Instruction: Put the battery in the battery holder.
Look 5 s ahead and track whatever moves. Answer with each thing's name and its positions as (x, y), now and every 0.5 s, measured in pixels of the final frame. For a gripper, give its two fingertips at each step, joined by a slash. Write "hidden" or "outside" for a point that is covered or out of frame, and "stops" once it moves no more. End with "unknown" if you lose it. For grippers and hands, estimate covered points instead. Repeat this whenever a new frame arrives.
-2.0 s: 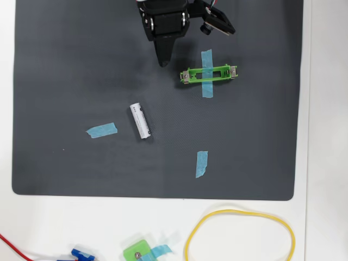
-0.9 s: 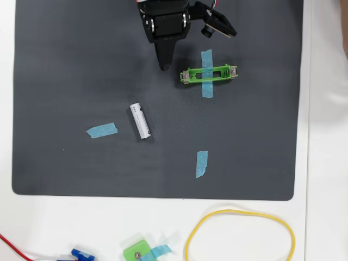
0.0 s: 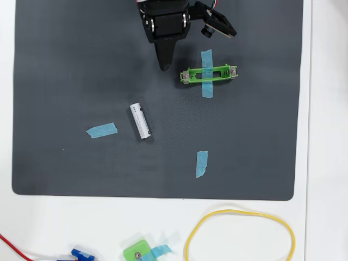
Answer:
gripper: (167, 70)/(167, 70) (167, 73)/(171, 90) (169, 82)/(173, 99) (166, 77)/(166, 98) (177, 82)/(165, 105) (187, 87)/(156, 121) (187, 101)/(156, 132) (169, 118)/(131, 141) (164, 115)/(126, 133) (164, 115)/(126, 133) (156, 119)/(118, 134)

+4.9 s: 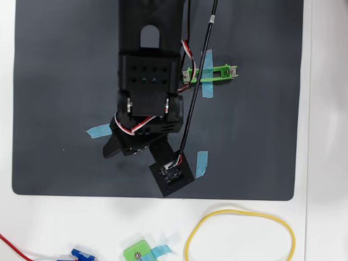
white cylindrical battery: hidden hidden hidden hidden hidden hidden hidden hidden (190, 95) (196, 79) (204, 71)
gripper: (158, 120)/(120, 136) (153, 117)/(115, 131) (141, 116)/(129, 119) (142, 112)/(138, 112) (150, 112)/(147, 114) (166, 115)/(163, 118) (182, 103)/(180, 107) (195, 81)/(194, 85) (200, 77)/(200, 81) (212, 67)/(212, 72) (208, 55)/(207, 60)

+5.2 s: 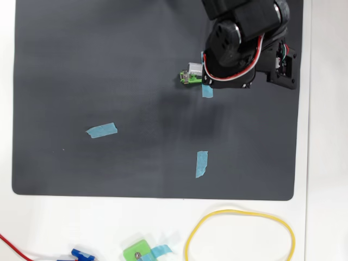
white cylindrical battery: (207, 70) (216, 71) (223, 68) (222, 70) (218, 73) (214, 73) (212, 72) (213, 70) (215, 68) stops
gripper: (213, 57)/(212, 61) (224, 55)/(224, 59) (226, 53)/(226, 58) (225, 57)/(225, 61) (221, 59)/(221, 63) (216, 58)/(215, 62) (214, 57)/(214, 61) (214, 54)/(214, 59) (217, 53)/(217, 57) stops

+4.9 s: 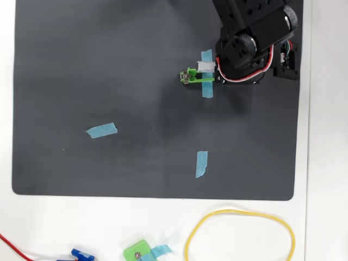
white cylindrical battery: (215, 67) (212, 66) (212, 66) (213, 68) (214, 71) (214, 71) (213, 71) (212, 71) (211, 72) stops
gripper: (217, 53)/(217, 57) (214, 50)/(214, 54) (213, 50)/(213, 54) (215, 53)/(215, 57) (216, 54)/(216, 59) (216, 54)/(216, 59) (215, 55)/(215, 59) (215, 55)/(215, 59) (213, 56)/(214, 60) (213, 56)/(214, 61) (213, 56)/(214, 72)

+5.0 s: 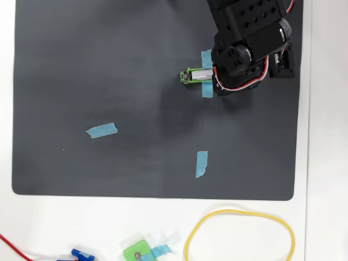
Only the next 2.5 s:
gripper: (213, 56)/(214, 72) (214, 56)/(214, 56) (213, 55)/(213, 55) (211, 55)/(211, 55) (213, 52)/(213, 52) (205, 40)/(205, 40)

